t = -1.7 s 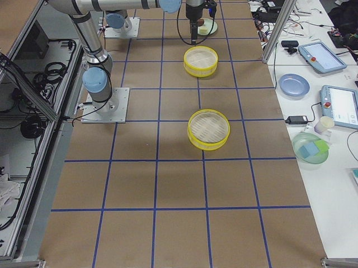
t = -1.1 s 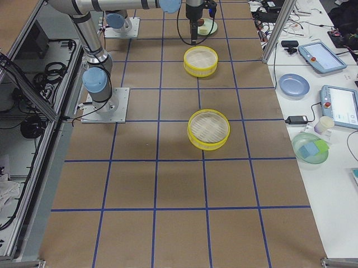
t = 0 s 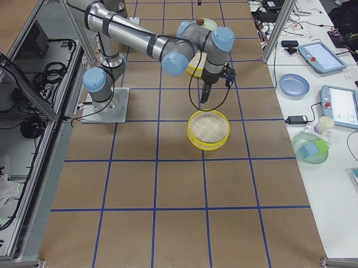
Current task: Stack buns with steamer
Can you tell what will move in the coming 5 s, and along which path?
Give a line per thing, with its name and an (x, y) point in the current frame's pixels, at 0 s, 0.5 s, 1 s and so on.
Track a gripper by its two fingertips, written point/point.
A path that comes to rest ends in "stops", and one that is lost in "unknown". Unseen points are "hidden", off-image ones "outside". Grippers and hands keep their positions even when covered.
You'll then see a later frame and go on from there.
yellow steamer tier: (209, 130) (209, 130) (209, 130) (209, 130) (207, 130) (206, 130) (206, 126) (208, 118) (210, 109) (212, 98) (215, 84)
white bun: hidden (206, 28) (206, 28) (206, 28) (207, 27) (208, 27) (208, 30) (206, 37) (204, 45) (202, 49) hidden
robot's left gripper: outside/(200, 5) (206, 10)/(204, 17) (206, 19)/(203, 25) (205, 26)/(202, 31) (204, 29)/(203, 31) (207, 25)/(207, 26) (210, 31)/(210, 31) (205, 44)/(206, 45) (200, 49)/(202, 51) (199, 46)/(203, 50) (205, 34)/(208, 39)
robot's right gripper: (205, 88)/(202, 102) (207, 122)/(205, 137) (208, 135)/(207, 150) (207, 138)/(207, 153) (206, 142)/(207, 151) (207, 144)/(208, 149) (208, 145)/(208, 147) (210, 141)/(210, 142) (211, 128)/(212, 130) (214, 115)/(214, 117) (216, 100)/(216, 101)

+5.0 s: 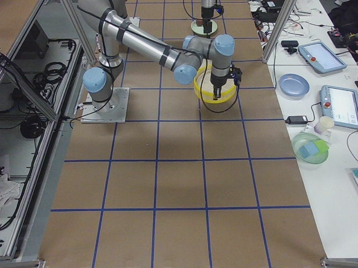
yellow steamer tier: (215, 84) (211, 66) (207, 53) (201, 51) stops
robot's left gripper: (205, 35)/(208, 39) (207, 15)/(208, 22) (205, 10)/(204, 16) (204, 15)/(202, 21) (202, 20)/(200, 25) (202, 23)/(201, 24) (204, 20)/(204, 21) (207, 17)/(207, 18) (206, 17)/(206, 18) (205, 23)/(205, 24) (201, 34)/(202, 34)
robot's right gripper: (216, 100)/(216, 101) (211, 75)/(211, 77) (204, 61)/(203, 62) (198, 62)/(198, 63) (198, 62)/(197, 63) (198, 64)/(198, 65) (199, 64)/(199, 65) (199, 64)/(199, 65) (200, 63)/(199, 67) (205, 58)/(203, 68) (201, 43)/(199, 55)

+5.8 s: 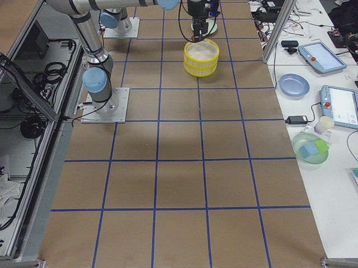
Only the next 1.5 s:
brown bun: (197, 39) (198, 42) (198, 45) (198, 47)
robot's left gripper: (197, 38)/(202, 40) (198, 35)/(203, 38) (201, 20)/(203, 26) (198, 2)/(199, 10)

